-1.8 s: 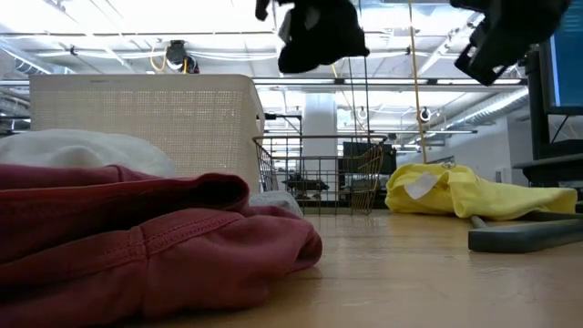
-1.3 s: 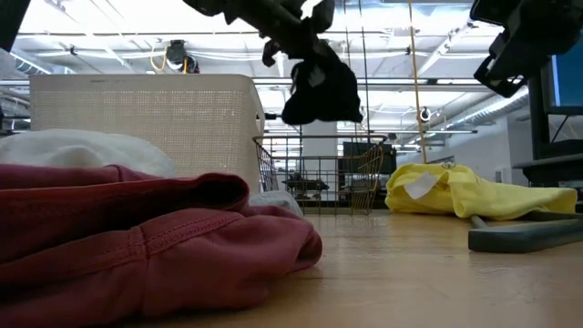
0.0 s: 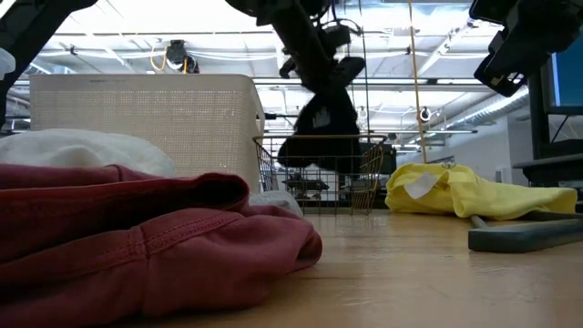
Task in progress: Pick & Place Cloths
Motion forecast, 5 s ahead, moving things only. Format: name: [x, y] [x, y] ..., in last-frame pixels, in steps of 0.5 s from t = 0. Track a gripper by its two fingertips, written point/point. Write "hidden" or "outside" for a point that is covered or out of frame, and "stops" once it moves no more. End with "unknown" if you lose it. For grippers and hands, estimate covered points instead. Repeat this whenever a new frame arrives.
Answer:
black cloth: [322, 135] [318, 158] [317, 166] [324, 183] [327, 189] stops
robot's left gripper: [338, 99]/[338, 99] [331, 119]/[331, 119] [334, 124]/[336, 125] [330, 130]/[338, 132] [336, 54]/[351, 50] outside outside outside [113, 51]/[153, 21] [81, 128]/[119, 127] [76, 213]/[122, 217]
robot's right gripper: [490, 70]/[490, 70] [487, 66]/[487, 66] [485, 63]/[485, 63] [484, 60]/[484, 60] [483, 58]/[483, 58] [482, 56]/[482, 56] [482, 57]/[482, 57] [483, 56]/[483, 56] [495, 48]/[495, 48] [499, 44]/[499, 44] [497, 42]/[497, 42]

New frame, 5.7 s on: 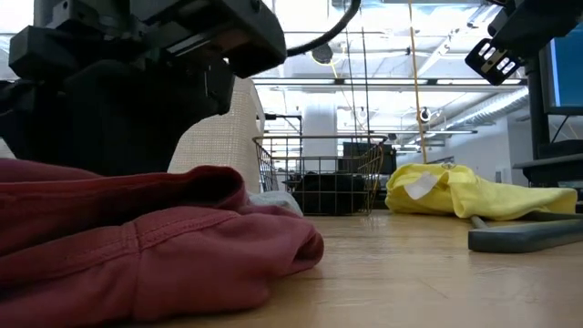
maroon cloth: [141, 242] [223, 237] [214, 169] [342, 81] [395, 27] [373, 50] [373, 46] [373, 38] [344, 26] [352, 26] [352, 24]
robot's left gripper: [106, 290]/[139, 292] [239, 272]/[240, 271] [287, 66]/[287, 65] outside outside outside outside outside outside outside outside
robot's right gripper: [496, 41]/[496, 41] [496, 41]/[496, 41] [494, 38]/[494, 38] [479, 7]/[479, 7] outside outside outside outside outside outside outside

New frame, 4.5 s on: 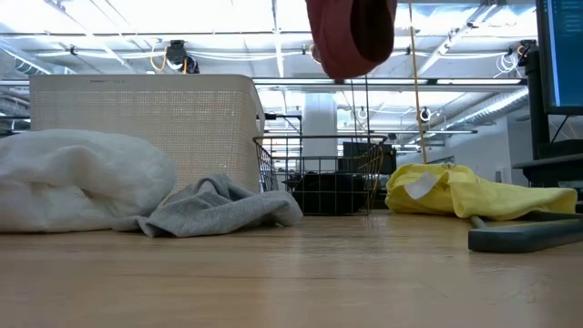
maroon cloth: [352, 26] [352, 24] [373, 20] [365, 19] [357, 17] [345, 37] [328, 88] [326, 133] [328, 162] [330, 174] [330, 177]
robot's left gripper: outside outside outside [251, 4]/outside [240, 29]/[249, 19] [238, 18]/[241, 15] [235, 14]/[236, 12] [235, 13]/[236, 11] [235, 13]/[237, 10] [235, 12]/[236, 12] [232, 16]/[239, 8]
robot's right gripper: outside outside outside outside outside outside [310, 62]/[310, 62] [305, 113]/[305, 113] [304, 162]/[305, 162] [310, 183]/[312, 182] [306, 163]/[314, 160]

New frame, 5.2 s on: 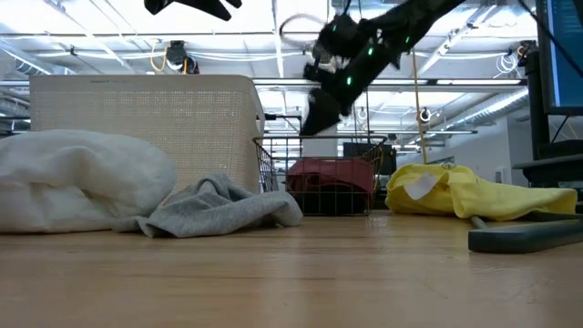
grey cloth: [215, 210] [215, 210] [215, 210] [215, 211] [214, 214] [225, 214] [257, 157] [294, 38] [308, 4] stops
robot's left gripper: [231, 18]/[240, 6] [237, 37]/[246, 21] [238, 95]/[248, 83] [220, 153]/[240, 143] [195, 223]/[218, 233] [209, 241]/[219, 246] [242, 189]/[243, 189] outside outside outside outside
robot's right gripper: [302, 135]/[310, 133] [316, 26]/[321, 33] outside outside outside outside outside outside outside outside outside

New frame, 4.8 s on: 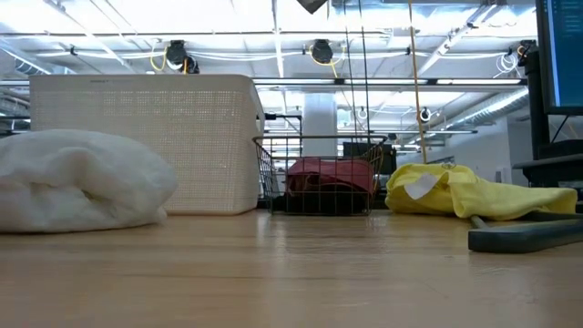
grey cloth: [312, 3] [302, 2] [309, 3] [322, 4] [329, 17] [335, 32] [341, 47] [329, 89] [318, 130] [312, 155] [312, 156]
robot's left gripper: outside outside outside outside outside outside [191, 5]/outside [190, 16]/outside [191, 12]/outside [192, 9]/outside [192, 7]/outside
robot's right gripper: outside outside outside outside outside [341, 5]/[341, 5] [337, 38]/[337, 38] [322, 85]/[323, 85] [311, 140]/[311, 140] [316, 167]/[318, 167] [318, 166]/[325, 164]

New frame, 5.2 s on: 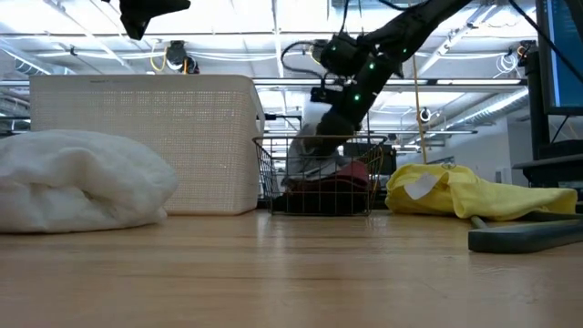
yellow cloth: [469, 193] [469, 193] [469, 193] [469, 193] [469, 193] [471, 194] [478, 195] [482, 195] [481, 191] [474, 178] [421, 115]
dark-handled hacksaw: [533, 230] [533, 230] [533, 230] [533, 230] [533, 230] [534, 230] [539, 231] [545, 231] [547, 229] [542, 233] [542, 233]
robot's left gripper: [191, 4]/outside [190, 3]/outside outside outside outside [189, 2]/outside [189, 3]/outside [190, 3]/outside [190, 3]/outside [190, 3]/outside outside
robot's right gripper: [320, 157]/[327, 151] [317, 97]/[329, 93] [340, 78]/[347, 81] [426, 97]/[429, 100] [461, 118]/[465, 116] [490, 175]/[495, 170] [528, 217]/[537, 207] [526, 216]/[535, 212] [515, 200]/[517, 199] [489, 159]/[491, 159] [437, 77]/[439, 78]

